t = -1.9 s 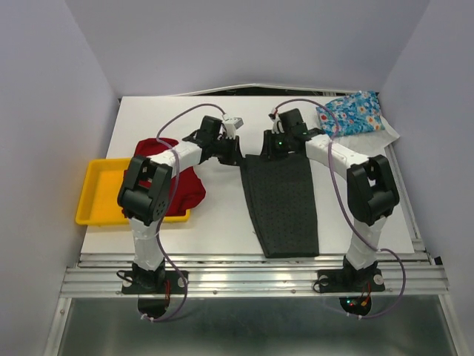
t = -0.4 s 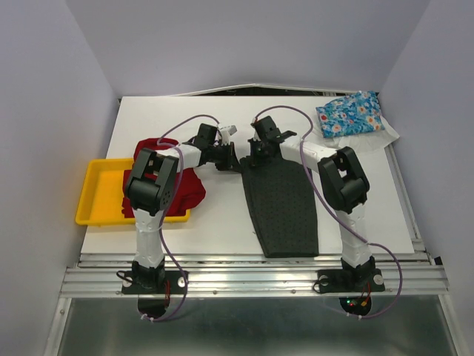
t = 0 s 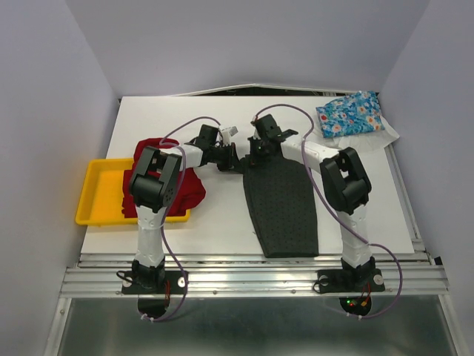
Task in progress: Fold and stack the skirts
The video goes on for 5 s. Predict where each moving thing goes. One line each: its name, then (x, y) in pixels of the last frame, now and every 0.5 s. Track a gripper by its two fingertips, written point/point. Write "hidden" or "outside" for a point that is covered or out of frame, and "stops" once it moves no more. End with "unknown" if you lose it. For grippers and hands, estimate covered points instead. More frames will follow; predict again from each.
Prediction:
dark grey dotted skirt: (281, 203) (281, 203) (280, 203) (278, 202) (278, 202) (275, 201) (271, 199) (269, 200) (265, 205) (264, 207) (263, 211)
robot's left gripper: (245, 172)/(245, 172) (245, 172)/(245, 172) (238, 171)/(244, 171) (214, 154)/(232, 161) (262, 199)/(267, 223) (248, 196)/(252, 214) (260, 217)/(258, 241) (262, 234)/(258, 252) (261, 245)/(257, 261) (264, 249)/(264, 253) (262, 259)/(261, 263)
robot's right gripper: (249, 165)/(249, 165) (244, 165)/(244, 165) (244, 169)/(244, 169) (232, 157)/(246, 158) (274, 179)/(287, 171) (278, 203)/(288, 203) (275, 203)/(285, 202) (262, 219)/(269, 215) (256, 228)/(262, 225) (255, 231)/(260, 228) (253, 200)/(260, 194)

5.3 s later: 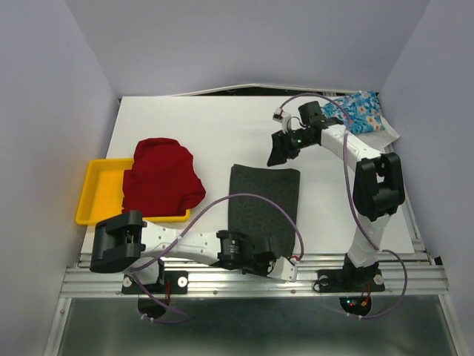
robot's left gripper: (261, 261)/(260, 265) (263, 247)/(263, 251) (263, 248)/(263, 252) (265, 249)/(264, 253) (263, 250)/(263, 254) (272, 213)/(272, 217) (265, 192)/(266, 195) (264, 181)/(264, 185) (258, 163)/(261, 180) (253, 183)/(256, 187) (247, 191)/(249, 191)
robot's right gripper: (267, 166)/(273, 161) (269, 205)/(271, 205) (276, 214)/(278, 215) (273, 203)/(277, 204) (264, 158)/(273, 152) (267, 182)/(269, 181) (263, 195)/(264, 194) (264, 196)/(264, 195) (265, 168)/(271, 163) (279, 157)/(284, 153) (273, 190)/(282, 186)

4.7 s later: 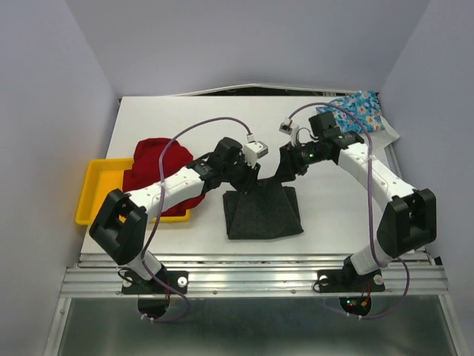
dark grey dotted skirt: (263, 211) (262, 209) (260, 207) (260, 207) (260, 206) (261, 205) (260, 200) (259, 195) (260, 192) (261, 190) (262, 188)
robot's left gripper: (255, 185)/(258, 188) (246, 189)/(247, 189) (242, 184)/(250, 189) (244, 173)/(247, 179) (241, 189)/(245, 194) (263, 202)/(265, 220) (273, 221)/(273, 235) (270, 215)/(270, 215) (273, 215)/(273, 215) (273, 207)/(273, 207) (274, 207)/(274, 207)
robot's right gripper: (273, 180)/(279, 175) (278, 187)/(280, 186) (284, 191)/(284, 191) (282, 192)/(285, 190) (286, 189)/(289, 188) (288, 178)/(308, 175) (294, 194)/(309, 201) (290, 201)/(303, 210) (281, 198)/(290, 209) (277, 195)/(285, 206) (275, 193)/(281, 201)

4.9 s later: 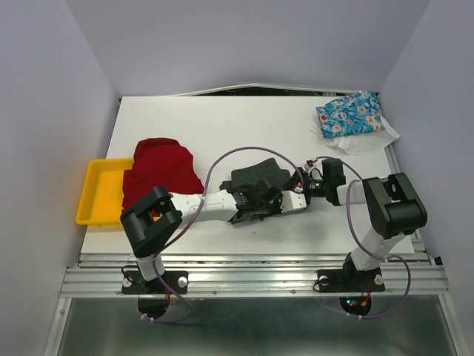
dark grey dotted skirt: (261, 190) (263, 174) (281, 146) (301, 124) (317, 106) (329, 90) (344, 104) (349, 110) (352, 110) stops
robot's left gripper: (274, 207)/(274, 207) (273, 200)/(276, 212) (250, 169)/(258, 185) (244, 172)/(252, 187) (244, 173)/(252, 188) (243, 173)/(252, 188) (243, 177)/(251, 192) (243, 178)/(251, 193) (239, 172)/(248, 186) (239, 167)/(248, 180) (227, 159)/(239, 172)
robot's right gripper: (274, 193)/(281, 202) (281, 187)/(282, 188) (300, 147)/(301, 146) (315, 121)/(316, 120) (329, 106)/(330, 105) (342, 88)/(343, 87) (360, 107)/(361, 107) (366, 116)/(379, 114) (375, 104)/(394, 102) (363, 83)/(371, 83) (362, 109)/(369, 112)

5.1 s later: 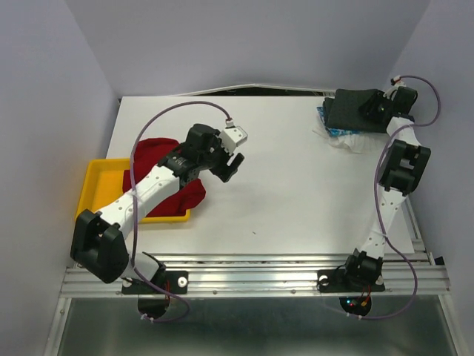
red skirt: (161, 179) (161, 179) (161, 179) (163, 180) (200, 185) (237, 189) (259, 192) (257, 192) (256, 191) (249, 195) (245, 199)
robot's left gripper: (223, 155)/(237, 171) (180, 133)/(202, 142) (117, 162)/(141, 169) (138, 189)/(143, 191) (182, 146)/(183, 147) (253, 209)/(257, 218) (231, 152)/(241, 173) (226, 179)/(229, 201) (233, 191)/(233, 191) (209, 207)/(209, 207) (198, 207)/(199, 226)
robot's right gripper: (362, 109)/(370, 112) (360, 104)/(378, 109) (345, 126)/(368, 120) (339, 144)/(360, 141) (337, 143)/(357, 140) (337, 149)/(356, 146) (313, 169)/(325, 162) (280, 208)/(288, 195) (279, 198)/(280, 197) (285, 193)/(289, 188) (263, 215)/(270, 203)

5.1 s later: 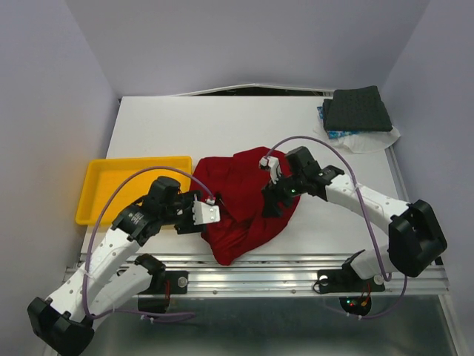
red skirt: (244, 200) (245, 193) (249, 174) (249, 167) stops
robot's left gripper: (198, 203)/(200, 222) (202, 189)/(205, 208) (207, 192)/(209, 210) (232, 208)/(233, 228) (248, 224)/(250, 233) (237, 208)/(237, 208) (236, 210)/(236, 210) (236, 209)/(236, 209) (235, 207)/(235, 207) (232, 204)/(232, 204) (231, 202)/(231, 202)
robot's right gripper: (261, 215)/(269, 202) (266, 217)/(270, 212) (272, 155)/(280, 147) (294, 149)/(301, 138) (292, 155)/(295, 140) (285, 164)/(280, 148) (284, 177)/(275, 161) (281, 183)/(271, 171) (297, 155)/(286, 137) (293, 167)/(281, 148) (285, 173)/(274, 157)

